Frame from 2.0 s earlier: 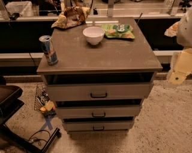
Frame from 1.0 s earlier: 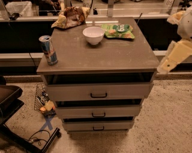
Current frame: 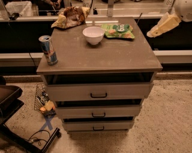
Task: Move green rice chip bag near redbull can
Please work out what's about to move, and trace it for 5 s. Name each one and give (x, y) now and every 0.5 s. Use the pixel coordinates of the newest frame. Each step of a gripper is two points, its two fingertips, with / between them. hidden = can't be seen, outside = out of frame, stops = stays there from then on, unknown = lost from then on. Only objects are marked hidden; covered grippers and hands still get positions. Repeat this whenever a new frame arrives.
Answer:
green rice chip bag: (118, 31) (118, 31) (118, 31) (118, 31) (118, 31) (118, 31) (118, 31) (117, 31) (114, 32) stops
robot gripper: (148, 35)/(169, 0) (147, 35)/(166, 0) (138, 32)/(155, 0) (133, 29)/(150, 0) (128, 29)/(148, 1) (123, 33)/(142, 9) (119, 36)/(137, 13) (113, 40)/(128, 20) (110, 41)/(122, 24) (111, 39)/(120, 25) (112, 36)/(119, 26)

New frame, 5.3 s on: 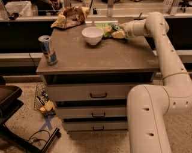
green rice chip bag: (112, 31) (112, 28) (115, 18) (120, 8) (126, 4) (131, 5) (130, 27) (126, 33) (125, 34) (125, 26) (131, 20)
robot gripper: (112, 35)/(118, 27) (113, 31)/(118, 23) (116, 21)/(120, 13) (121, 10)/(124, 3) (127, 4)/(130, 1) (133, 5)/(135, 1) (131, 27)/(133, 20) (127, 34)/(130, 26) (126, 35)/(129, 28) (126, 26)/(129, 19) (132, 19)/(134, 11)

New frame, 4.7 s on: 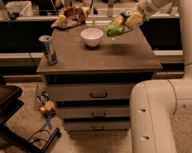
green rice chip bag: (125, 24) (134, 18) (140, 15) (143, 14) (147, 13) (153, 11) (158, 10) (152, 9) (149, 12) (143, 12) (131, 8)
robot gripper: (126, 23)/(129, 16) (135, 17)/(137, 9) (140, 14)/(142, 6) (143, 12)/(145, 4) (147, 11)/(149, 3) (153, 10)/(154, 1) (159, 9)/(160, 0) (153, 7)/(154, 1) (149, 11)/(151, 3) (144, 12)/(145, 4) (133, 7)/(135, 0)

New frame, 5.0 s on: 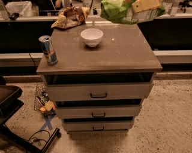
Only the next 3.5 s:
green rice chip bag: (131, 8) (119, 29) (111, 53) (104, 51) (96, 50) (91, 50) (88, 51) (87, 52)
robot gripper: (133, 7)/(135, 0) (121, 30)/(123, 22) (112, 53)/(115, 45) (105, 51)/(108, 44) (98, 50)/(100, 43) (92, 49)/(95, 43) (89, 51)/(92, 44) (86, 52)/(93, 43)

